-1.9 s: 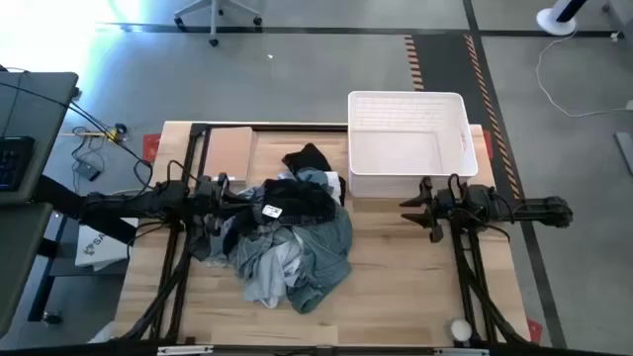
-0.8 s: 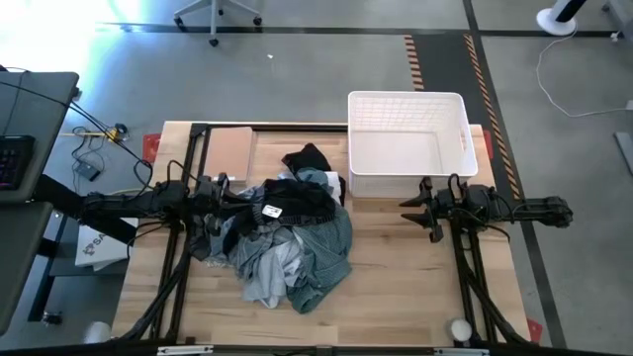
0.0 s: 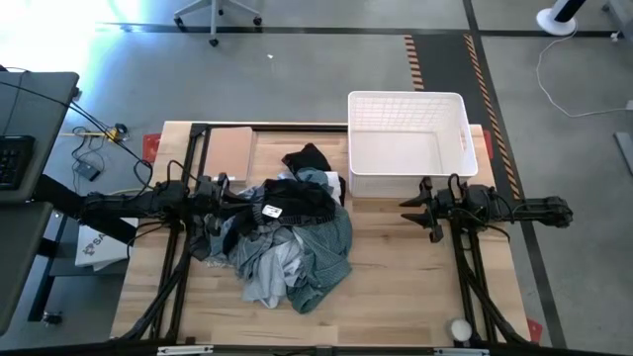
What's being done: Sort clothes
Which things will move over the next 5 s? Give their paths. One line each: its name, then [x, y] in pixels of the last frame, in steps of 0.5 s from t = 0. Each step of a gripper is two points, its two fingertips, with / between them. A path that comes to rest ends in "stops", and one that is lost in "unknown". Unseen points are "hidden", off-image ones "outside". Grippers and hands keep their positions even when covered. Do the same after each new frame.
black garment with white label: [287, 206] [287, 206] [287, 206] [287, 206] [287, 206] [288, 205] [289, 204] [307, 190] [300, 227] stops
pale blue shirt: [276, 266] [276, 266] [276, 266] [276, 266] [276, 266] [276, 266] [277, 267] [280, 265] [289, 265] stops
green checked shirt: [320, 249] [320, 249] [320, 249] [320, 249] [320, 249] [321, 249] [321, 249] [328, 244] [337, 242] stops
robot's right gripper: [401, 215]/[399, 206] [411, 205]/[408, 197] [434, 169]/[431, 159] [344, 162]/[346, 151] [307, 198]/[307, 185] [306, 214]/[305, 201] [301, 200]/[301, 198] [328, 154]/[328, 152] [292, 222]/[292, 219] [304, 212]/[303, 193] [291, 216]/[291, 207]

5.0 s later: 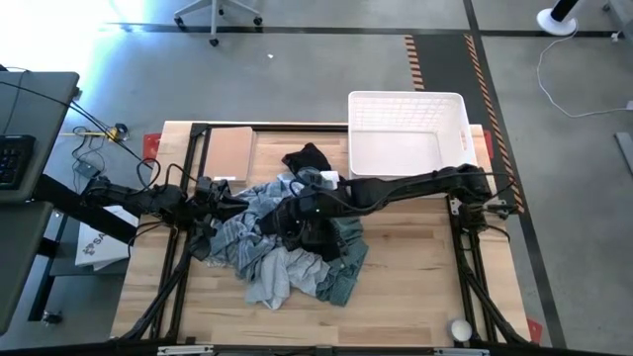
black garment with white label: [303, 226] [311, 181] [364, 142] [395, 146] [394, 160] stops
small black garment: [313, 166] hidden [313, 166] [313, 166] [313, 166] [312, 168] [310, 175] [310, 177] [310, 177] [301, 170] [336, 159]
blue striped shirt: [258, 224] [258, 224] [258, 224] [258, 224] [258, 224] [258, 228] [260, 237] stops
pale blue shirt: [289, 265] [289, 265] [289, 265] [289, 265] [289, 265] [291, 269] [297, 276] stops
green checked shirt: [337, 242] [337, 242] [337, 242] [337, 242] [337, 242] [342, 248] [346, 254] stops
robot's right gripper: [291, 216]/[291, 207] [302, 158]/[302, 157] [425, 81]/[425, 81] [408, 106]/[413, 100] [313, 173]/[314, 162] [307, 229]/[308, 220] [298, 236]/[295, 226] [280, 177]/[284, 168] [291, 187]/[294, 179] [281, 156]/[281, 155] [349, 89]/[349, 89]

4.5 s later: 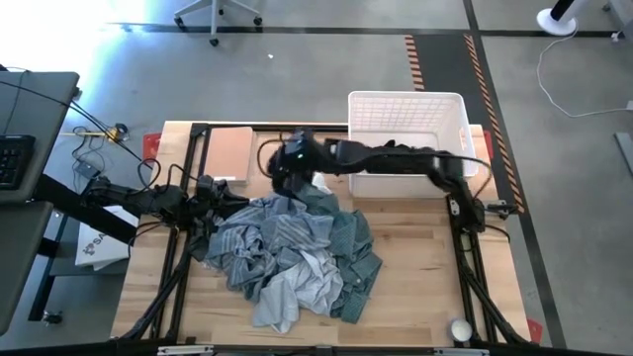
small black garment: [301, 170] [336, 159] [371, 148] [407, 136] [400, 140] [393, 144] [387, 148] stops
robot's left gripper: [249, 201]/[249, 204] [250, 205]/[249, 207] [250, 205]/[249, 207] [250, 205]/[249, 207] [250, 204]/[249, 207] [246, 184]/[246, 186] [235, 174]/[235, 174] [204, 192]/[207, 193] [205, 187]/[213, 191] [209, 197]/[217, 202] [217, 193]/[218, 193]
robot's right gripper: [281, 156]/[281, 155] [349, 89]/[349, 89] [439, 32]/[439, 32] [403, 90]/[403, 90] [393, 116]/[398, 111] [366, 138]/[372, 126] [348, 227]/[347, 213] stops

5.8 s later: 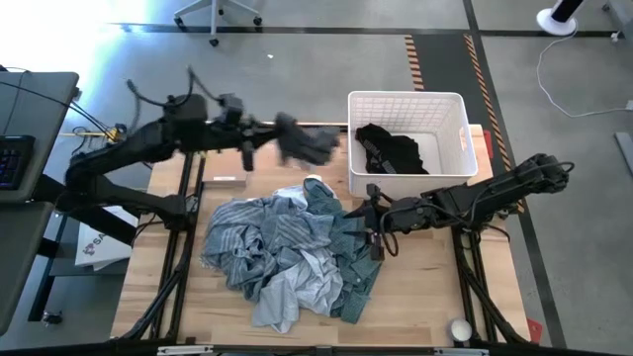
dark gray garment: [306, 141] [351, 116] [397, 91] [384, 125] [383, 131] [378, 149] stops
robot's left gripper: [288, 129]/[288, 129] [342, 57]/[342, 57] [393, 54]/[393, 54] [396, 91]/[396, 92] [394, 99]/[394, 99] [391, 97]/[395, 105] [391, 100]/[394, 108] [385, 102]/[388, 111] [348, 100]/[351, 112] [296, 126]/[301, 139] [258, 151]/[265, 163]
robot's right gripper: [342, 232]/[342, 218] [327, 243]/[327, 230] [326, 257]/[326, 245] [326, 257]/[326, 244] [326, 257]/[325, 244] [326, 257]/[325, 244] [326, 259]/[325, 247] [326, 259]/[325, 246] [319, 259]/[315, 246] [315, 237]/[317, 223] [336, 217]/[339, 203]

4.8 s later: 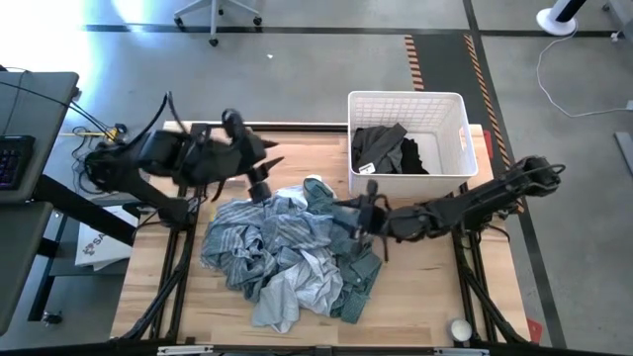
blue striped shirt: [261, 239] [261, 239] [261, 239] [261, 239] [264, 242] [261, 243] [255, 241] [248, 240] [238, 240] [230, 239] [238, 239]
robot's left gripper: [276, 143]/[282, 156] [244, 167]/[251, 177] [244, 184]/[251, 193] [242, 186]/[249, 195] [250, 195]/[257, 203] [252, 233]/[260, 239] [219, 237]/[227, 241] [255, 211]/[263, 217] [251, 230]/[256, 233] [236, 217]/[240, 219] [255, 214]/[258, 217]
robot's right gripper: [329, 217]/[332, 203] [344, 235]/[344, 221] [350, 248]/[351, 230] [324, 246]/[325, 229] [325, 257]/[326, 242] [333, 257]/[331, 241] [344, 249]/[345, 231] [327, 239]/[329, 223] [367, 248]/[369, 233] [381, 234]/[386, 218] [375, 263]/[374, 244]

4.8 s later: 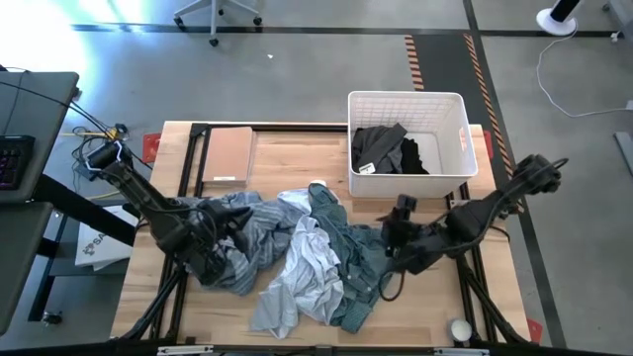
pale blue shirt: [301, 271] [301, 271] [301, 271] [301, 271] [302, 271] [302, 271] [302, 271] [300, 267] [297, 255] [350, 136] [408, 118]
green checked shirt: [356, 260] [356, 260] [357, 261] [365, 262] [371, 264] stops
robot's right gripper: [373, 240]/[376, 222] [361, 269]/[360, 251] [314, 257]/[310, 242] [359, 250]/[358, 236] [366, 240]/[368, 224] [307, 270]/[303, 252] [305, 278]/[299, 261] [304, 265]/[302, 260] [303, 248]/[302, 246] [373, 111]/[373, 110] [432, 79]/[433, 78]

